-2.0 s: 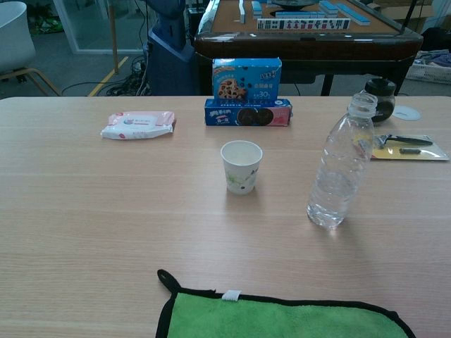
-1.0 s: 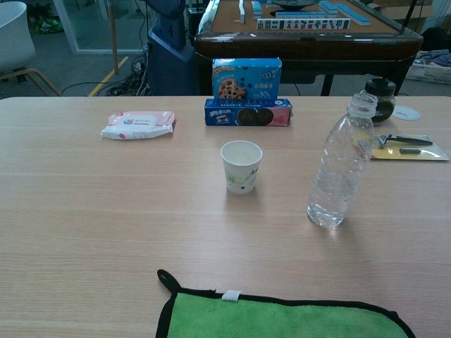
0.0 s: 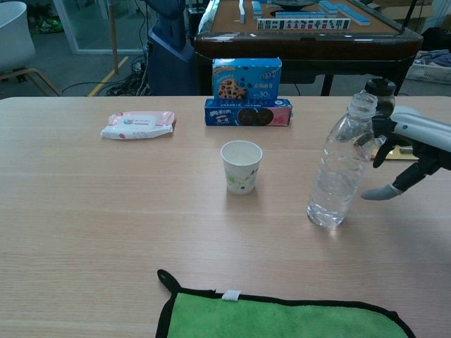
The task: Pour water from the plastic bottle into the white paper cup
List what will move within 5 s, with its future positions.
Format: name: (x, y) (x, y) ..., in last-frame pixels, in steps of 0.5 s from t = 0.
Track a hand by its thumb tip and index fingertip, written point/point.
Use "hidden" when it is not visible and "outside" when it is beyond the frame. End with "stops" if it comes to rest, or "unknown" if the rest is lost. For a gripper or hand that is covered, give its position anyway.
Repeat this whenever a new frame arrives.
clear plastic water bottle: (342, 164) (339, 165) (329, 168) (325, 170) (323, 171) (326, 163) (336, 139) (345, 118) (340, 114) (323, 118) (311, 122)
five-fingered robot hand: (362, 196)/(336, 137) (342, 203)/(316, 146) (329, 207)/(302, 151) (323, 210)/(301, 163) (320, 211)/(304, 167) (320, 203)/(307, 161) (328, 181)/(317, 138) (342, 157)/(328, 116) (344, 147)/(326, 112) (333, 145)/(314, 115) (326, 144)/(303, 117)

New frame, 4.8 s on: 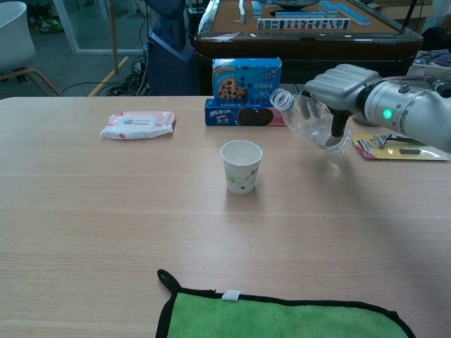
clear plastic water bottle: (313, 121) (307, 122) (303, 123) (304, 123) (300, 123) (295, 121) (293, 119) (294, 119) (292, 126) (300, 120) (327, 116)
five-fingered robot hand: (326, 145)/(305, 117) (325, 143)/(300, 118) (325, 141)/(298, 119) (328, 140)/(300, 119) (329, 135)/(297, 118) (325, 129)/(291, 117) (324, 125)/(288, 115) (325, 127)/(289, 115) (314, 144)/(289, 120) (313, 147)/(295, 118) (330, 148)/(318, 117)

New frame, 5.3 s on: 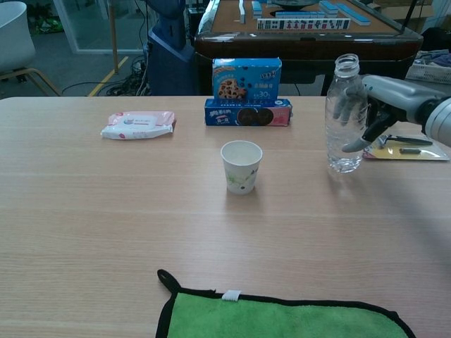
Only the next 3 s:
clear plastic water bottle: (346, 115) (347, 125) (355, 129) (360, 132) stops
five-fingered robot hand: (343, 149)/(335, 117) (341, 158)/(336, 125) (351, 164)/(343, 127) (362, 168)/(349, 124) (385, 165)/(361, 111) outside outside

